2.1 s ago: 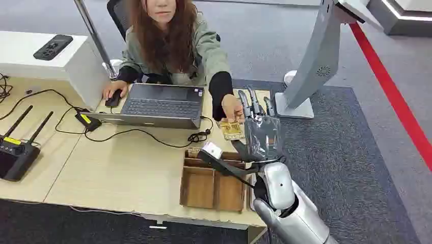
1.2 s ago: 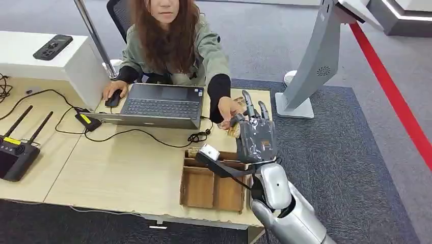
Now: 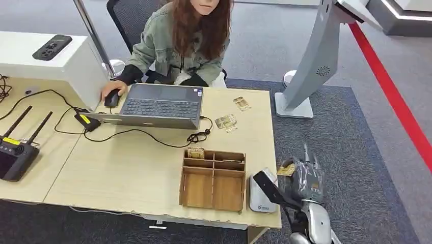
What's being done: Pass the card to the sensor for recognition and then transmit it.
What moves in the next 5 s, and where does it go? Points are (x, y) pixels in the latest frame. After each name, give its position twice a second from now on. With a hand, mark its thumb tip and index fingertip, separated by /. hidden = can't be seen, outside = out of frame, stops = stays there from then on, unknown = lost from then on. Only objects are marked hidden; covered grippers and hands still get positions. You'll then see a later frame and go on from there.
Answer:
yellow printed card: (287, 170) (283, 181) (273, 187) (277, 165) (282, 144) (255, 106) (227, 95) (211, 91) hidden (238, 107) (238, 107)
right robot hand: (289, 175)/(283, 165) (284, 185)/(279, 177) (275, 191)/(269, 182) (279, 170)/(274, 161) (284, 149)/(279, 140) (257, 112)/(251, 100) (228, 111)/(224, 87) (208, 121)/(209, 78) (227, 148)/(231, 97) (222, 156)/(234, 109) (225, 162)/(228, 119)
human hand on the right: outside outside outside outside (190, 70)/(188, 75) (225, 70)/(215, 70) (222, 87)/(213, 88) (209, 86)/(205, 92) (232, 93)/(238, 96) outside outside

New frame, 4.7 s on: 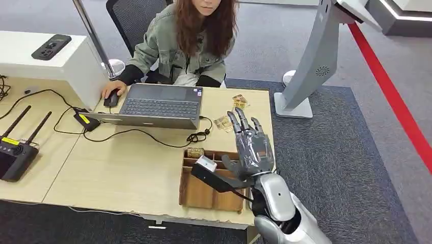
right robot hand: (224, 158)/(229, 113) (225, 164)/(227, 123) (226, 164)/(226, 132) (227, 164)/(225, 139) (225, 166)/(223, 142) (224, 169)/(221, 145) (223, 172)/(220, 149) (222, 169)/(219, 149) (220, 165)/(218, 148) (218, 163)/(215, 143) (216, 166)/(211, 134)

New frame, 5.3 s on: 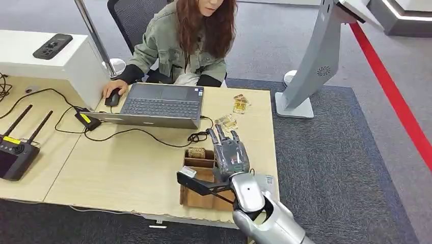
right robot hand: (215, 169)/(209, 130) (208, 166)/(202, 128) (201, 164)/(194, 125) (198, 160)/(191, 124) (197, 156)/(190, 123) (196, 153)/(189, 122) (196, 152)/(189, 121) (197, 149)/(191, 118) (203, 144)/(196, 112) (211, 137)/(202, 104) (218, 130)/(209, 97)
left robot hand: outside outside (200, 243)/(201, 234) (203, 243)/(204, 236) (205, 243)/(207, 238) (207, 243)/(209, 240) outside outside outside outside outside

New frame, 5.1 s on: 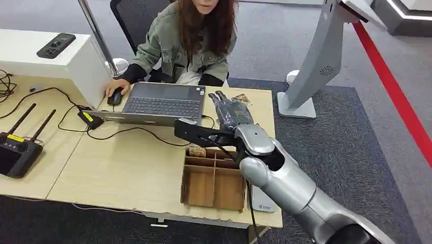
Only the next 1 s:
right robot hand: (220, 128)/(211, 95) (225, 124)/(218, 90) (225, 130)/(216, 97)

